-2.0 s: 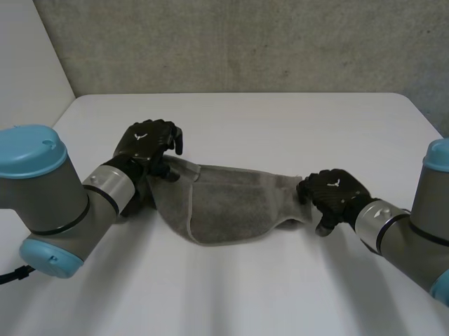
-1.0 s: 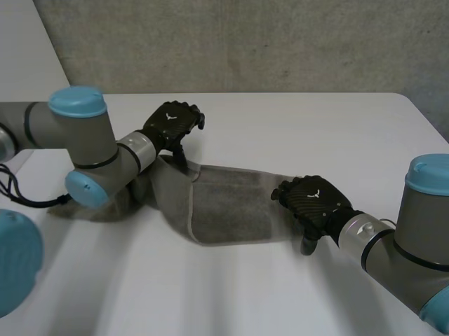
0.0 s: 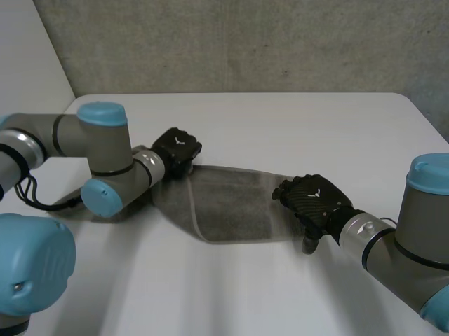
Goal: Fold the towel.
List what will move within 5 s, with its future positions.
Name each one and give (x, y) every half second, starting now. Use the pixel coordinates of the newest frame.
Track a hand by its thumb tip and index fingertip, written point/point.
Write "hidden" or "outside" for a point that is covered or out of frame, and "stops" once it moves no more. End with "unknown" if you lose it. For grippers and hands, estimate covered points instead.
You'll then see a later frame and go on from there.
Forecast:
gray towel: (194, 201) (191, 200) (188, 200) (185, 199) (184, 194) (196, 189) (216, 190) (214, 169) (215, 158) (220, 176) (233, 170)
left hand: (180, 174)/(192, 160) (164, 169)/(179, 150) (133, 162)/(145, 144) (128, 167)/(142, 148) (115, 158)/(128, 137) (83, 140)/(93, 120) (81, 141)/(81, 122) (87, 137)/(89, 120) (95, 146)/(99, 129) (104, 180)/(108, 161) (96, 163)/(98, 144)
right hand: (308, 251)/(274, 197) (307, 253)/(274, 207) (304, 237)/(280, 205) (301, 220)/(284, 197) (311, 207)/(293, 185) (350, 183)/(326, 158) (390, 190)/(357, 168) (364, 172)/(337, 152) (346, 168)/(324, 148) (350, 198)/(331, 178) (354, 175)/(338, 154)

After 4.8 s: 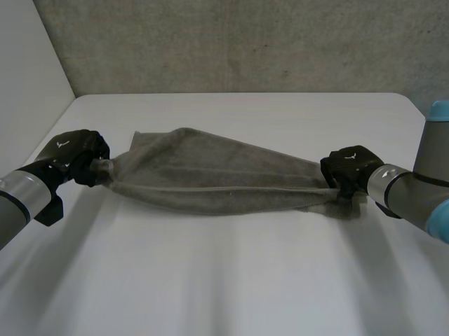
gray towel: (222, 176) (249, 160) (208, 133) (219, 154) (214, 64) (221, 112) (227, 146) (233, 162) (239, 178) (243, 188) (243, 190)
left hand: (102, 178)/(106, 158) (86, 141)/(87, 122) (24, 66)/(13, 46) (86, 97)/(89, 80) (63, 18)/(71, 9) (57, 82)/(52, 68) (61, 125)/(49, 108) (79, 135)/(70, 121) (98, 146)/(92, 133) (109, 156)/(108, 138) (111, 165)/(113, 133)
right hand: (344, 201)/(330, 183) (368, 136)/(350, 111) (405, 94)/(380, 67) (356, 84)/(335, 62) (347, 51)/(330, 24) (375, 101)/(352, 72) (388, 136)/(363, 106) (381, 148)/(358, 122) (373, 161)/(352, 138) (371, 175)/(353, 153) (378, 191)/(361, 167)

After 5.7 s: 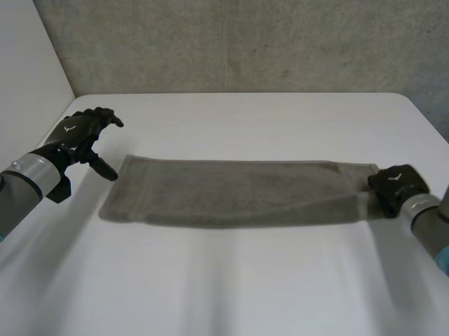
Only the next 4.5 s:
gray towel: (243, 192) (244, 196) (245, 198) (243, 198) (242, 200) (237, 205) stops
left hand: (114, 176)/(121, 125) (115, 179)/(124, 127) (119, 181)/(128, 128) (125, 183)/(134, 130) (127, 181)/(137, 127) (127, 173)/(137, 117) (151, 145)/(163, 83) (226, 184)/(232, 127) (217, 213)/(212, 163) (189, 175)/(184, 119)
right hand: (389, 214)/(372, 186) (269, 213)/(249, 186) (228, 191)/(203, 151) (290, 188)/(265, 138) (296, 218)/(275, 184) (251, 190)/(227, 153) (235, 209)/(200, 167) (310, 192)/(296, 134) (276, 213)/(259, 161) (292, 167)/(277, 104)

